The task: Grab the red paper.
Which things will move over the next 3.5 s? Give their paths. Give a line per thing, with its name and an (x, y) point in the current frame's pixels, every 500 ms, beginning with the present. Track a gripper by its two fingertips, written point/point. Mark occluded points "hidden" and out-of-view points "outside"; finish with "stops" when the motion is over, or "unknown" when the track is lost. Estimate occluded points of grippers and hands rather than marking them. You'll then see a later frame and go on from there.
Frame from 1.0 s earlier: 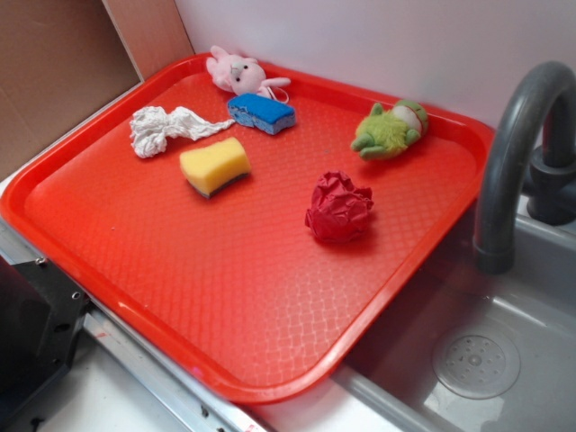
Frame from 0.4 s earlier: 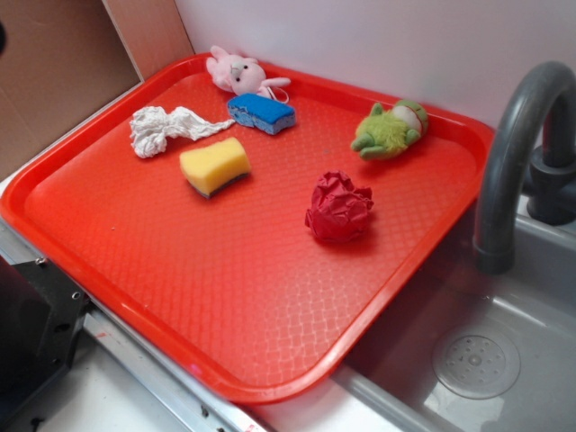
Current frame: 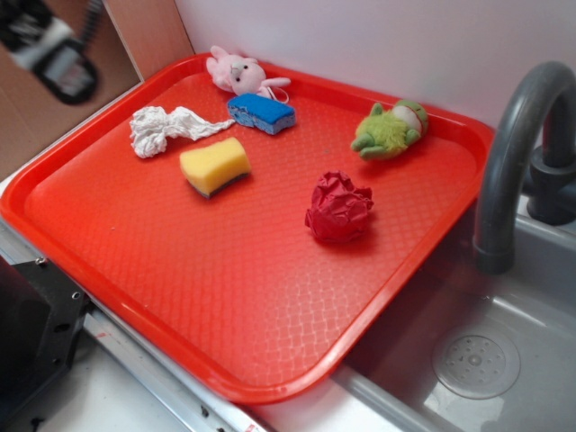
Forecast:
crumpled red paper: (338, 207) (338, 207) (338, 207) (350, 190) (373, 178) (353, 181) (229, 135) (115, 85)
green plush toy: (390, 131) (390, 131) (390, 131) (392, 131) (401, 129) (399, 134) (394, 135) (391, 133)
robot's right gripper: (51, 62)/(78, 102) (213, 93)/(233, 148) (294, 153)/(307, 210) (331, 191)/(336, 241) (369, 199)/(369, 245) (364, 201)/(366, 235) (244, 156)/(261, 180) (71, 100)/(104, 113)

